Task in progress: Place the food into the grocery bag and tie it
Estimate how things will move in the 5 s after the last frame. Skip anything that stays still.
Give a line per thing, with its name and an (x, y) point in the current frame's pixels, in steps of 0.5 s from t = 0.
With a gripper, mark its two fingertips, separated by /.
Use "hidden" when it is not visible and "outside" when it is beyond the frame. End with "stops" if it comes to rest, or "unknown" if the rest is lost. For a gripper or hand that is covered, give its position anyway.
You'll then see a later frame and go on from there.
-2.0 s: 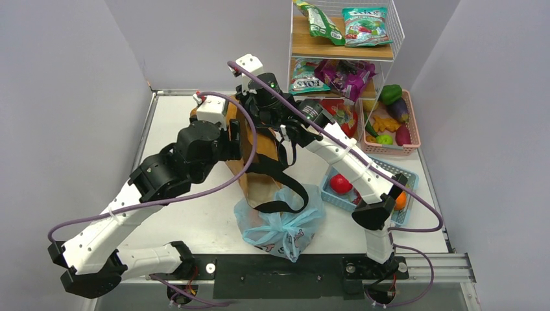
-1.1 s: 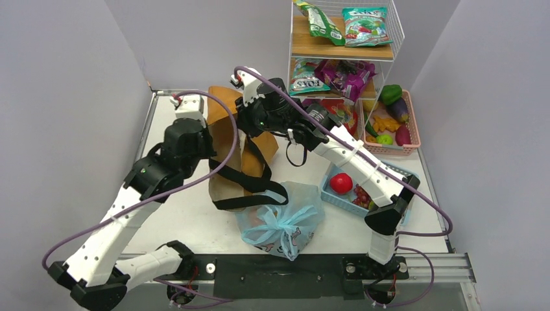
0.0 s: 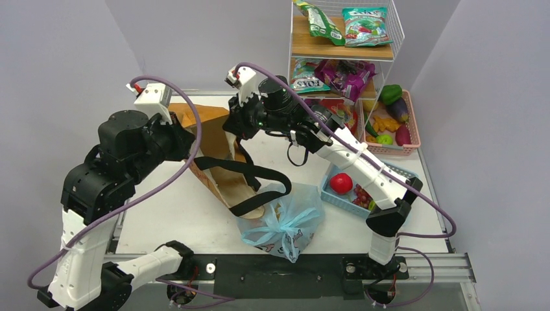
tan tote bag with black handles: (225, 159) (225, 171) (227, 171) (228, 172) (228, 172) (228, 172) (228, 173) (228, 173) (228, 173) (226, 166) (221, 159)
green snack packet: (321, 23) (321, 23) (321, 23) (321, 23) (321, 23) (320, 23) (319, 24) (320, 42) (320, 59) (302, 73) (263, 98)
robot's left gripper: (190, 135)/(192, 135) (205, 154)/(207, 154) (213, 152)/(214, 152) (216, 149)/(217, 149) (216, 150)/(217, 150) (217, 151)/(218, 151) (218, 154)/(219, 154) (218, 155)/(219, 155) (219, 154)/(220, 154) (216, 141)/(217, 141) (211, 132)/(212, 132)
robot's right gripper: (224, 126)/(226, 125) (244, 135)/(252, 128) (262, 122)/(289, 108) (304, 69)/(336, 70) (302, 47)/(333, 49) (306, 37)/(336, 38) (320, 35)/(324, 35) (324, 26)/(327, 27) (331, 26)/(333, 26) (310, 58)/(312, 57) (266, 87)/(267, 86)

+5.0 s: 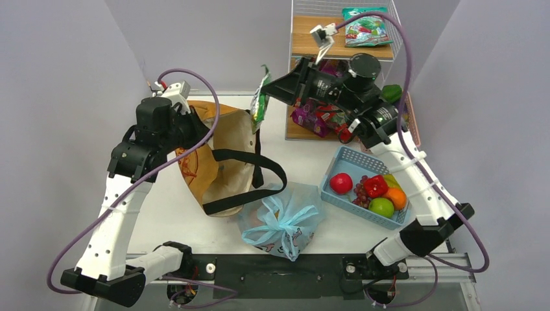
tan tote bag with black handles: (221, 158) (217, 155) (212, 149) (211, 146) (209, 146) (208, 145) (205, 146) (196, 148) (195, 147) (197, 145) (200, 144)
green snack packet: (260, 100) (233, 109) (226, 108) (217, 121) (220, 130) (228, 136) (236, 145) (239, 170) (234, 187) (236, 191) (240, 192)
robot's left gripper: (211, 132)/(212, 132) (207, 128)/(208, 127) (202, 123)/(203, 122) (198, 117)/(199, 117) (200, 115)/(201, 115) (199, 118)/(200, 118) (195, 118)/(196, 118) (196, 119)/(197, 118) (197, 118)/(198, 118) (202, 124)/(203, 123) (204, 123)/(205, 123)
robot's right gripper: (261, 89)/(262, 88) (229, 95)/(229, 95) (217, 100)/(217, 99) (212, 103)/(213, 103) (209, 109)/(210, 109) (214, 106)/(223, 108) (229, 115)/(247, 114) (247, 134)/(269, 127) (243, 164)/(262, 152) (216, 148)/(235, 139) (215, 140)/(217, 138)

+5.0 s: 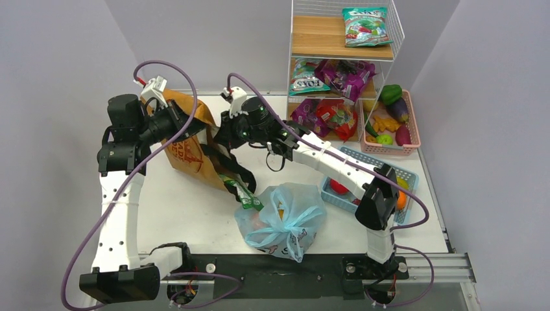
tan tote bag with black handles: (200, 144) (221, 136) (242, 121) (222, 127) (234, 125) (227, 127) (228, 127) (217, 113) (228, 107) (235, 118) (235, 129)
green snack packet: (241, 192) (248, 195) (236, 186) (229, 198) (246, 194) (247, 195) (259, 189) (254, 180) (249, 176) (241, 186) (238, 195)
robot's left gripper: (204, 124)/(205, 123) (172, 130)/(192, 125) (197, 170)/(212, 166) (233, 175)/(245, 173) (240, 161)/(253, 156) (244, 159)/(245, 158) (231, 168)/(232, 168) (204, 160)/(205, 160) (150, 159)/(173, 152) (184, 168)/(208, 163) (208, 151)/(230, 148)
robot's right gripper: (216, 139)/(217, 138) (233, 111)/(236, 110) (235, 106)/(238, 106) (230, 106)/(233, 105) (231, 111)/(234, 110) (234, 111)/(237, 110) (248, 97)/(251, 96) (252, 84)/(255, 83) (245, 88)/(248, 87) (238, 106)/(241, 105) (234, 110)/(236, 109)

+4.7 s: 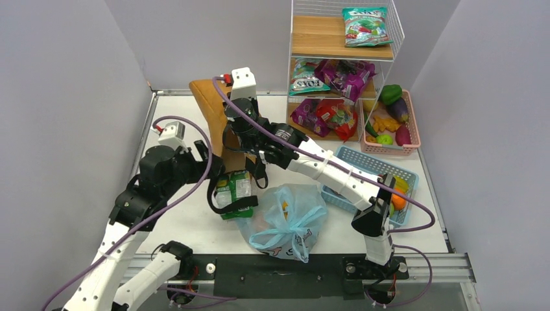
tan tote bag with black handles: (229, 126) (241, 131) (237, 131) (239, 129) (241, 128) (236, 129) (218, 138) (207, 141) (210, 141) stops
green snack packet: (235, 193) (241, 197) (243, 196) (241, 196) (238, 199) (239, 203) (245, 200) (251, 195) stops
robot's left gripper: (200, 163)/(222, 159) (213, 146)/(229, 143) (213, 141)/(215, 141) (213, 143)/(214, 143) (213, 143)/(214, 143) (210, 147)/(211, 147) (198, 156)/(199, 155) (197, 168)/(198, 168) (206, 168)/(207, 167) (211, 168)/(212, 167) (211, 167)/(212, 167)
robot's right gripper: (237, 106)/(240, 105) (231, 113)/(234, 112) (240, 126)/(249, 123) (262, 154)/(279, 141) (240, 207)/(248, 192) (235, 196)/(250, 179) (242, 149)/(266, 138) (246, 149)/(269, 137) (247, 173)/(268, 160) (256, 199)/(276, 191) (255, 201)/(273, 195)

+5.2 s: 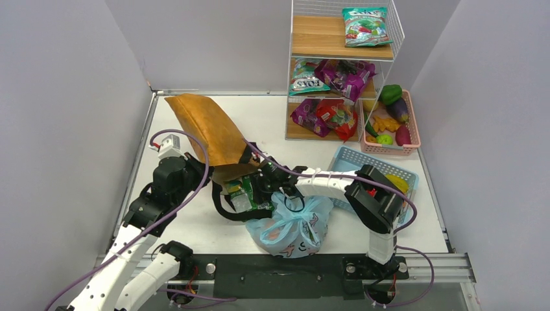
tan tote bag with black handles: (212, 141) (212, 141) (212, 140) (209, 138) (205, 136) (204, 133) (209, 127) (213, 122) (204, 123) (208, 115) (206, 112)
green snack packet: (248, 194) (252, 192) (254, 182) (246, 174) (237, 168) (234, 166) (233, 162) (229, 161) (235, 146) (243, 138) (240, 137)
knotted blue plastic bag: (290, 223) (290, 222) (293, 221) (285, 213) (272, 202) (268, 202) (268, 204) (266, 212) (267, 213) (266, 207) (266, 207)
robot's left gripper: (211, 167)/(213, 167) (211, 168)/(213, 167) (212, 168)/(213, 167) (213, 168)/(214, 167) (213, 167)/(215, 166) (213, 166)/(214, 165) (211, 138)/(213, 137) (202, 111)/(203, 110) (197, 84)/(198, 83) (200, 79)/(201, 77) (201, 74)/(202, 73)
robot's right gripper: (256, 200)/(267, 196) (263, 194)/(266, 193) (261, 186)/(264, 184) (253, 173)/(256, 173) (236, 152)/(249, 157) (231, 151)/(251, 157) (248, 168)/(266, 163) (260, 204)/(275, 197) (247, 177)/(268, 168) (263, 146)/(280, 146) (257, 159)/(271, 159)

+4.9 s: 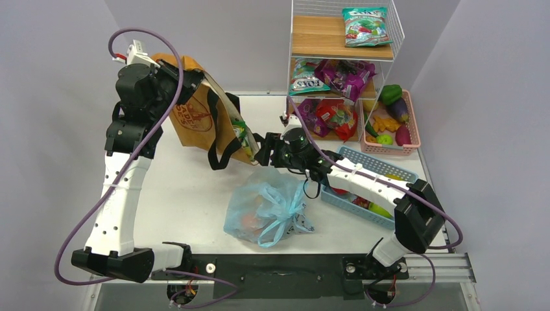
tan tote bag with black handles: (205, 113) (208, 112) (208, 111) (212, 117) (221, 133) (227, 142) (223, 139) (222, 140) stops
green snack packet: (240, 137) (243, 136) (243, 135) (241, 138) (239, 145) (237, 151) (238, 154) (238, 158) stops
robot's left gripper: (201, 74)/(202, 73) (202, 73)/(203, 72) (202, 73)/(203, 71) (198, 74)/(199, 73) (192, 101)/(195, 98) (180, 111)/(198, 99) (190, 142)/(204, 133) (202, 151)/(212, 144) (182, 143)/(198, 133) (189, 168)/(204, 157) (199, 149)/(200, 148)
robot's right gripper: (256, 156)/(271, 156) (258, 153)/(265, 153) (260, 148)/(265, 148) (259, 150)/(261, 150) (254, 141)/(256, 141) (245, 148)/(247, 148) (241, 147)/(243, 147) stops

